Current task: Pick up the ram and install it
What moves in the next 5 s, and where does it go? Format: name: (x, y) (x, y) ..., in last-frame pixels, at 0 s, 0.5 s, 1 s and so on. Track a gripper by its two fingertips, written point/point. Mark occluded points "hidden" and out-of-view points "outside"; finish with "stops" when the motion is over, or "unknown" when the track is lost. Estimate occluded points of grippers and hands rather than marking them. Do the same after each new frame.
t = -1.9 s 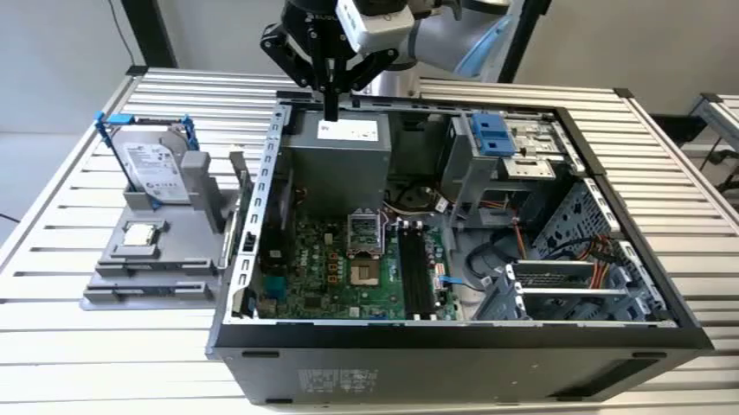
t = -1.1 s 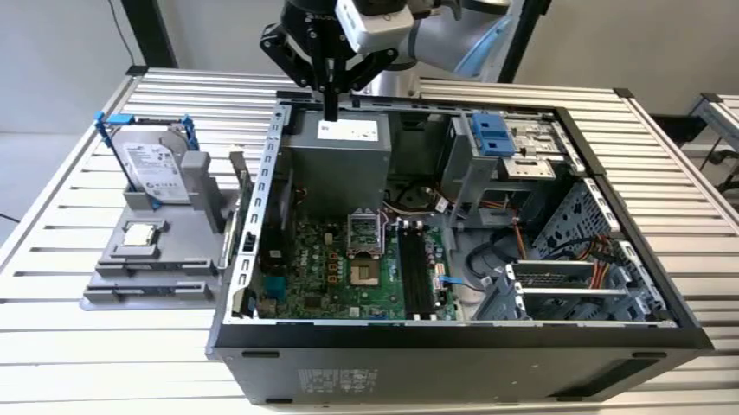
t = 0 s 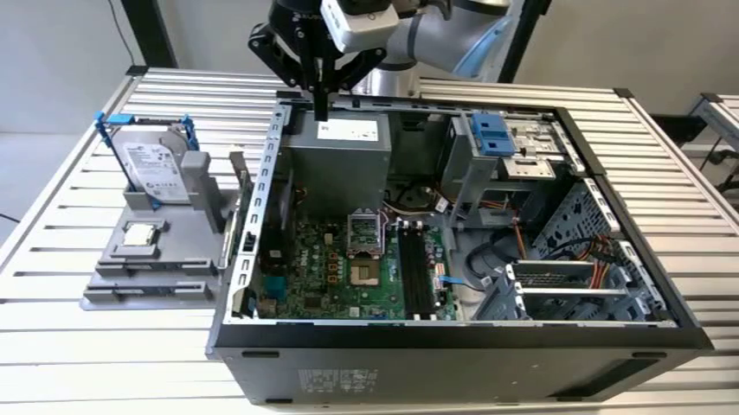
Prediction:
gripper: (324, 116)/(324, 116) (318, 115)/(318, 115) (310, 115)/(310, 115) (301, 115)/(301, 115) (293, 115)/(293, 115) (285, 114)/(285, 114) (274, 114)/(274, 114) (262, 114)/(262, 114) (250, 113)/(250, 113) (237, 113)/(237, 113) (225, 113)/(225, 113)

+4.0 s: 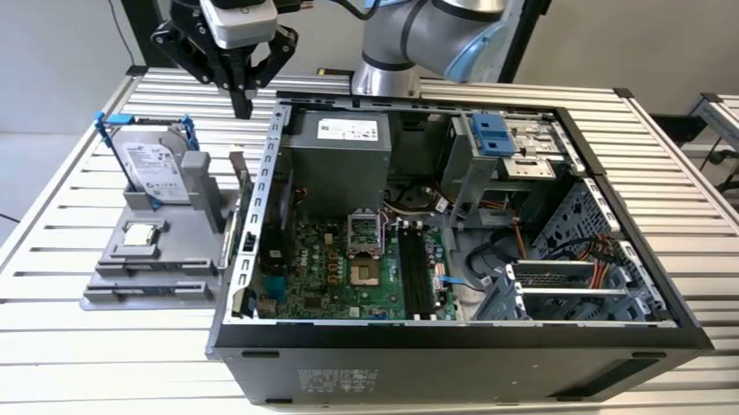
gripper: (250, 113)/(250, 113) (237, 113)/(237, 113) (225, 113)/(225, 113) (213, 112)/(213, 112) (200, 112)/(200, 112) (190, 111)/(190, 111) (178, 111)/(178, 111) (168, 111)/(168, 111) (157, 110)/(157, 110) (147, 110)/(147, 110) (141, 110)/(141, 110)

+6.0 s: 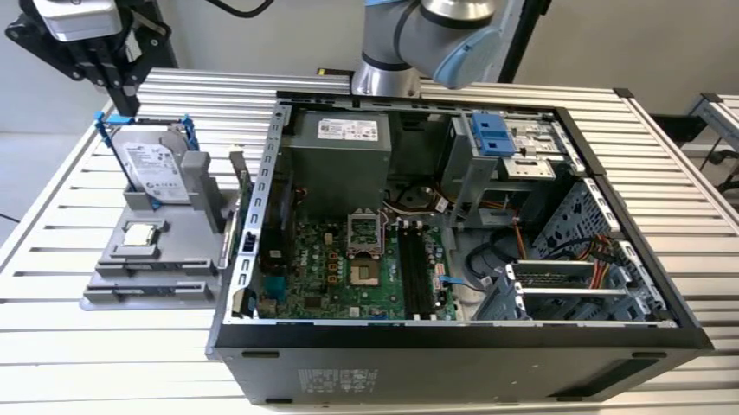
gripper: (131, 110)/(131, 110) (123, 109)/(123, 109) (117, 108)/(117, 108) (114, 109)/(114, 109) (113, 109)/(113, 109) (110, 114)/(110, 114) (105, 122)/(105, 122) (101, 130)/(101, 130) (97, 139)/(97, 139) (93, 147)/(93, 147) (89, 154)/(89, 154)

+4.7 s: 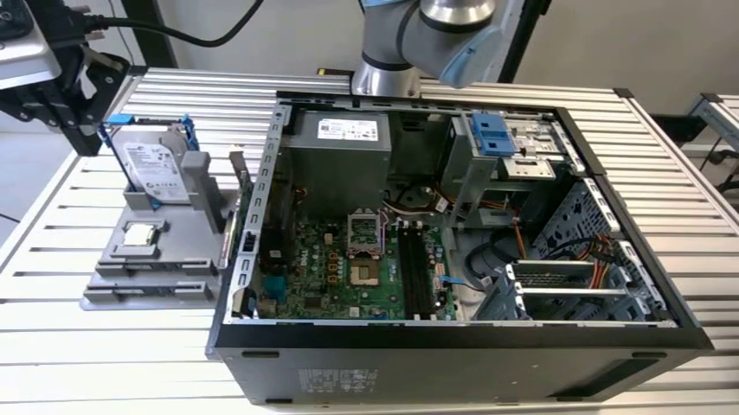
gripper: (91, 150)/(91, 150) (87, 157)/(87, 157) (84, 164)/(84, 164) stops

